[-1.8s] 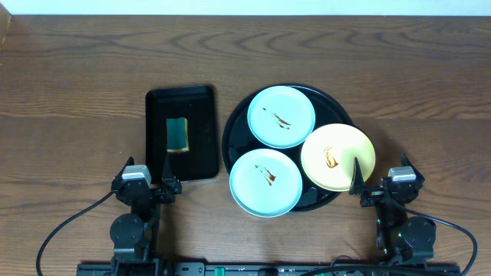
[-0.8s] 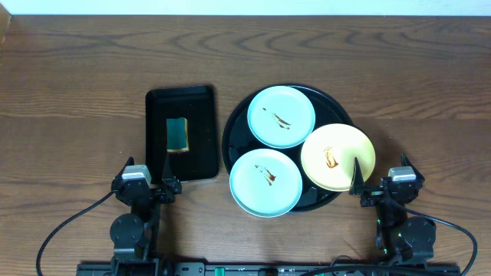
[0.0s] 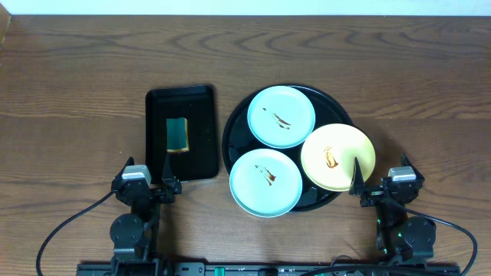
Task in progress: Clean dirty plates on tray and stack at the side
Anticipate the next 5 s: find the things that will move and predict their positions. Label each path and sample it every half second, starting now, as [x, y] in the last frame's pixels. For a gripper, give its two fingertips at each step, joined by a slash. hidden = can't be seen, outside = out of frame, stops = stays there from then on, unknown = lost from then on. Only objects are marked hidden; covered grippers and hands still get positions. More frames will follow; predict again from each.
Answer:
robot's left gripper: [134, 160]/[167, 156] [134, 160]/[167, 156] [135, 160]/[168, 156] [141, 166]/[173, 161] [144, 159]/[177, 155] [143, 160]/[176, 156] [143, 160]/[176, 156] [143, 160]/[176, 156] [147, 155]/[180, 152] [151, 129]/[183, 124] [161, 131]/[190, 126]
robot's right gripper: [356, 158]/[399, 155] [356, 158]/[399, 155] [357, 158]/[400, 155] [356, 161]/[397, 160] [357, 152]/[399, 153] [351, 149]/[392, 149] [350, 146]/[390, 146] stops

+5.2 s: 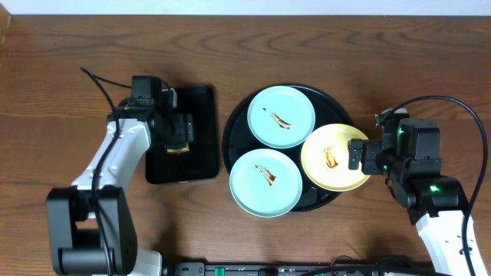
green and yellow sponge: [177, 135] [177, 135] [177, 135] [177, 136] [177, 136] [176, 134] [174, 130] [179, 130] [186, 127] [186, 121] [181, 123]
robot's left gripper: [165, 136]/[192, 131] [163, 135]/[188, 131] [167, 139]/[188, 135] [173, 139]/[181, 137] [177, 139]/[178, 139] [171, 130]/[173, 130] [173, 133]/[174, 133] [173, 133]/[175, 133] [184, 128]/[185, 128] [183, 125]/[184, 124] [178, 126]/[179, 126]
robot's right gripper: [349, 143]/[389, 143] [349, 143]/[389, 143] [349, 143]/[389, 143] [349, 143]/[389, 143] [349, 143]/[389, 144] [350, 140]/[389, 140] [350, 141]/[388, 141] [350, 142]/[388, 142] [350, 142]/[388, 142] [350, 143]/[388, 143] [358, 150]/[391, 153]

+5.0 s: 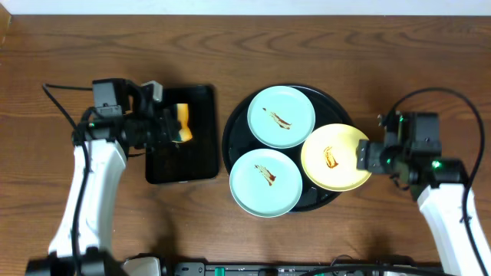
green and yellow sponge: [181, 123] [236, 130] [276, 135] [303, 140] [312, 141] [326, 152] [328, 161] [333, 162] [337, 164] [331, 161] [303, 150]
yellow plate: [338, 157] [338, 157] [334, 157] [326, 157] [324, 159] stops
light blue plate: [281, 117] [281, 117] [277, 117] [269, 117] [266, 117] stops
light blue plate: [265, 182] [265, 182] [264, 183] [261, 185] [258, 184] stops
robot's left gripper: [178, 126]/[179, 126] [231, 132]/[232, 132] [272, 139]/[273, 139] [300, 145]/[301, 146] [305, 138]/[306, 138] [326, 155]/[328, 155] [321, 161]/[322, 161] [312, 156]/[313, 157] [331, 164]/[333, 164] [328, 162]/[330, 162] [294, 148]/[295, 148]
robot's right gripper: [358, 150]/[391, 153] [363, 147]/[383, 150] [362, 154]/[371, 155] [357, 155]/[357, 155] [356, 158]/[356, 158] stops

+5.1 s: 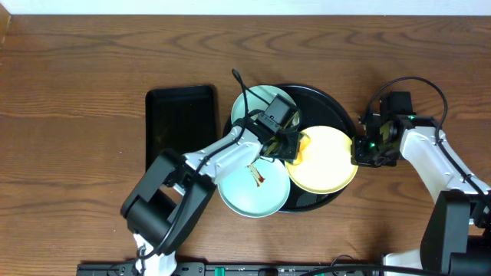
green and yellow sponge: [297, 148] [279, 147] [239, 133] [218, 128] [209, 126] stops
yellow plate: [321, 159] [327, 156] [337, 136] [343, 127] [344, 119] [354, 119] [370, 124] [389, 132] [407, 140] stops
robot's left gripper: [292, 150]/[293, 150] [276, 145]/[278, 146] [232, 135]/[233, 135] [208, 129]/[210, 129] stops
robot's right gripper: [355, 159]/[355, 159] [361, 154]/[361, 154] [374, 130]/[374, 130] [377, 115]/[377, 115] [374, 111]/[374, 111] [370, 114]/[370, 114] [429, 129]/[429, 129] [446, 150]/[446, 150] [414, 119]/[429, 128] [338, 88]/[357, 88] [298, 108]/[310, 107]

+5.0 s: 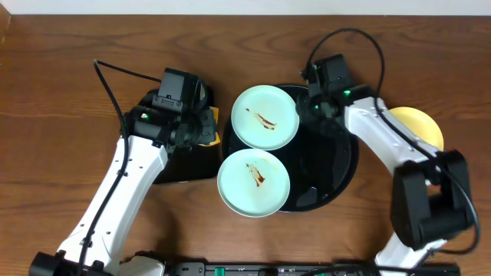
green and yellow sponge: [209, 126] [209, 126] [229, 118] [288, 130] [306, 137] [307, 139] [302, 137] [285, 125] [274, 128] [259, 118] [213, 127]
light blue plate: [265, 117] [270, 122] [285, 126] [294, 132] [295, 134] [295, 135] [294, 136] [294, 136] [293, 138] [296, 140] [302, 132]
light blue plate: [254, 183] [254, 188] [262, 189] [262, 191] [262, 192] [261, 193] [261, 194] [261, 195] [260, 195] [259, 196] [264, 189]
robot's left gripper: [205, 129]/[206, 129] [205, 129]/[206, 129] [227, 121]/[229, 121] [287, 132]/[289, 133] [308, 138]/[309, 138] [308, 141]/[310, 141] [304, 139]/[305, 139] [282, 127]/[283, 127] [269, 130]/[270, 130] [255, 121]/[257, 120] [208, 130]/[210, 130]
robot's right gripper: [298, 108]/[310, 107] [301, 117]/[301, 117] [320, 123]/[320, 123] [328, 129]/[328, 129] [328, 130]/[328, 130] [326, 131]/[326, 131] [328, 136]/[328, 136] [329, 137]/[329, 137] [329, 137]/[329, 137] [331, 136]/[331, 136] [338, 124]/[338, 124]

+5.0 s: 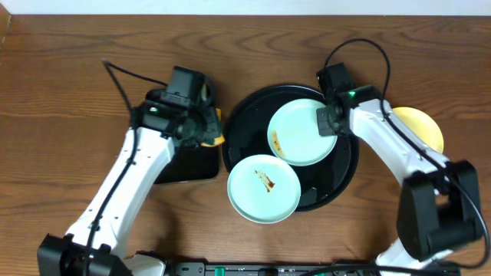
green and yellow sponge: [213, 127] [206, 126] [206, 126] [206, 126] [206, 126] [206, 126] [206, 126] [206, 127] [206, 128] [206, 128] [226, 111]
light blue plate: [302, 132] [317, 112] [319, 120] [320, 120] [319, 119] [316, 117] [309, 120] [299, 126] [296, 126] [295, 122] [288, 121]
robot's left gripper: [208, 130]/[210, 130] [202, 129]/[204, 128] [202, 129]/[203, 129] [202, 129]/[203, 129] [202, 129]/[203, 129] [202, 129]/[203, 129] [202, 129]/[203, 129] [202, 131]/[203, 130] [201, 132]/[203, 131] [201, 132]/[203, 131] [219, 114]/[220, 113]
robot's right gripper: [338, 124]/[338, 124] [346, 93]/[346, 93] [340, 98]/[344, 96] [354, 97]/[366, 98] [350, 111]/[359, 112] [348, 118]/[348, 118] [342, 129]/[342, 129] [331, 128]/[331, 128] [328, 130]/[328, 130] [328, 125]/[328, 125] [322, 114]/[322, 114]

